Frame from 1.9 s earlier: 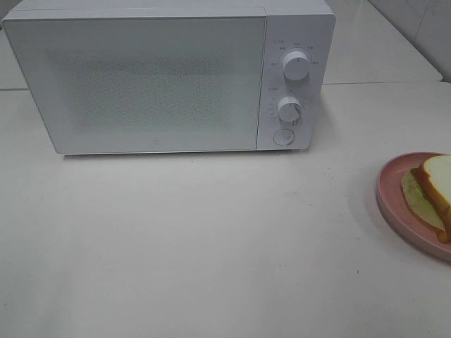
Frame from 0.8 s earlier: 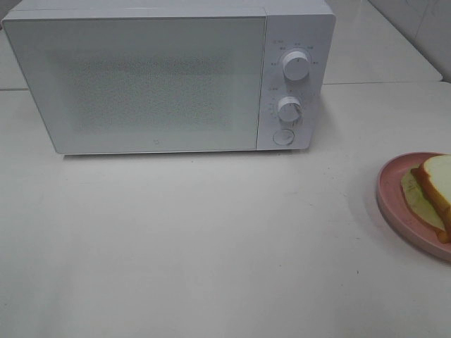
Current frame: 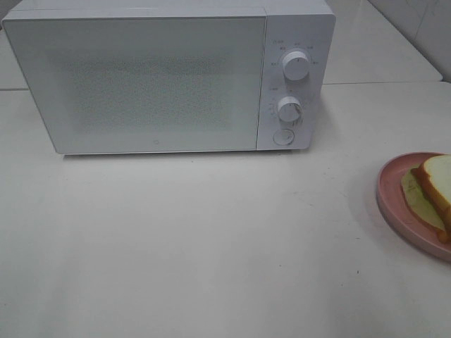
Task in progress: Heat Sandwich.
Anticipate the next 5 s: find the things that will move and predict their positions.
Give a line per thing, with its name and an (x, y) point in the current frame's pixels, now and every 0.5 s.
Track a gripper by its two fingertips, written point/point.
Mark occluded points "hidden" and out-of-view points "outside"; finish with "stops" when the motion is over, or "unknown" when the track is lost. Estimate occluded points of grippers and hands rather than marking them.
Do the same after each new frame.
black robot gripper: outside (440, 111)/(445, 106) (410, 111)/(416, 104) (362, 134)/(368, 129) (328, 142)/(334, 138) (296, 166)/(303, 163) (293, 164)/(300, 161) (311, 148)/(318, 151) (317, 146)/(319, 156) (316, 157)/(318, 166) (305, 153)/(306, 161)

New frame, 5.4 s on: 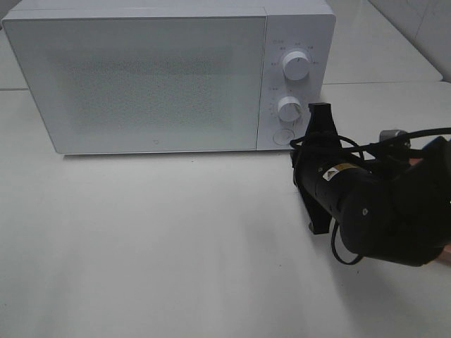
white microwave door: (142, 85) (142, 85) (142, 85) (142, 85) (142, 85) (137, 108) (106, 133) (83, 151) stops
black robot gripper: (296, 149)/(297, 158) (288, 143)/(289, 150) (282, 137)/(283, 144) (283, 134)/(283, 140) (283, 134)/(284, 140) (282, 132)/(283, 138) (283, 133)/(283, 139) (285, 134)/(286, 142) (292, 137)/(292, 144) (276, 140)/(278, 146) (272, 167)/(275, 174)

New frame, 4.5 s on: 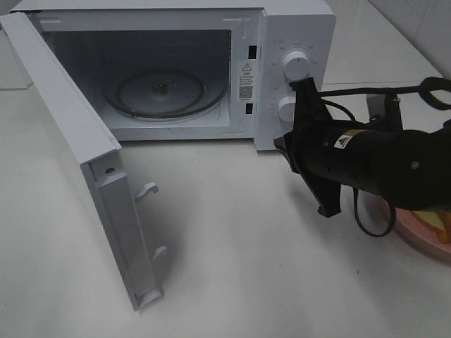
pink plate with sandwich: (444, 206) (444, 206) (444, 206) (444, 206) (444, 206) (444, 206) (444, 206) (444, 206) (447, 204) (449, 200) (449, 194)
black robot gripper: (276, 140)/(278, 146) (272, 167)/(275, 174) (272, 201)/(283, 200) (311, 211)/(333, 196) (361, 196)/(390, 179) (374, 197)/(409, 182) (367, 212)/(403, 197) (370, 220)/(398, 204) (386, 221)/(400, 207) (397, 219)/(404, 208) (401, 218)/(407, 207)

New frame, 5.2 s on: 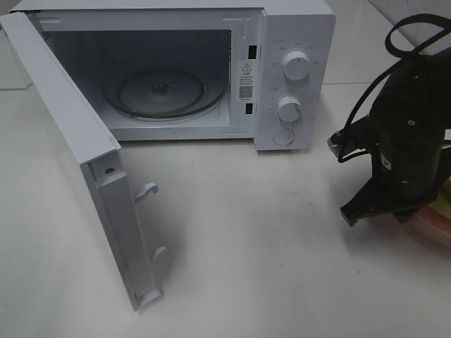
pink plate with sandwich: (450, 192) (450, 182) (448, 180) (431, 172) (411, 166) (384, 160) (347, 158) (311, 169) (278, 178) (271, 178) (268, 156)
black robot gripper: (403, 218)/(409, 207) (405, 216)/(410, 206) (404, 215)/(409, 205) (399, 217)/(402, 206) (402, 212)/(405, 201) (399, 209)/(400, 197) (383, 210)/(384, 198) (358, 215)/(359, 204) (335, 222)/(336, 210) (329, 218)/(330, 206) (331, 190)/(333, 178)

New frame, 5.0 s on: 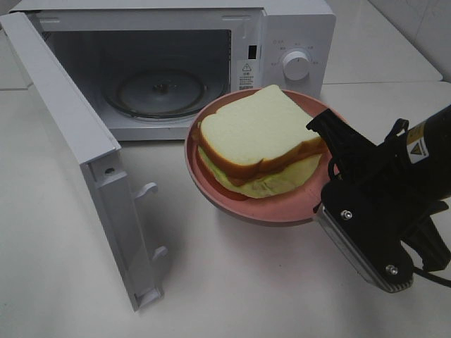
pink plate with sandwich: (268, 156) (266, 155) (258, 169) (230, 164) (202, 154) (174, 131) (161, 117) (161, 100) (165, 90) (171, 89) (173, 89)
black robot gripper: (331, 190)/(333, 178) (331, 188)/(333, 176) (321, 201)/(322, 189) (282, 196)/(283, 185) (243, 184)/(245, 174) (206, 159)/(208, 149) (185, 143)/(187, 133) (178, 124)/(180, 114) (176, 114)/(177, 104) (177, 115)/(177, 105) (179, 119)/(179, 102)

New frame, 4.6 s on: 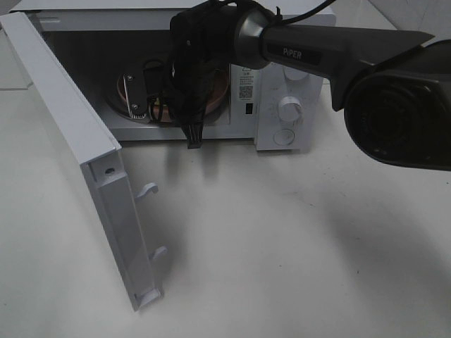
black robot gripper: (177, 115)/(178, 106) (179, 120)/(179, 101) (181, 125)/(181, 97) (198, 138)/(197, 95) (219, 163)/(218, 103) (239, 177)/(238, 110) (264, 189)/(275, 118) (347, 212)/(362, 137) (430, 236)/(450, 155) outside outside

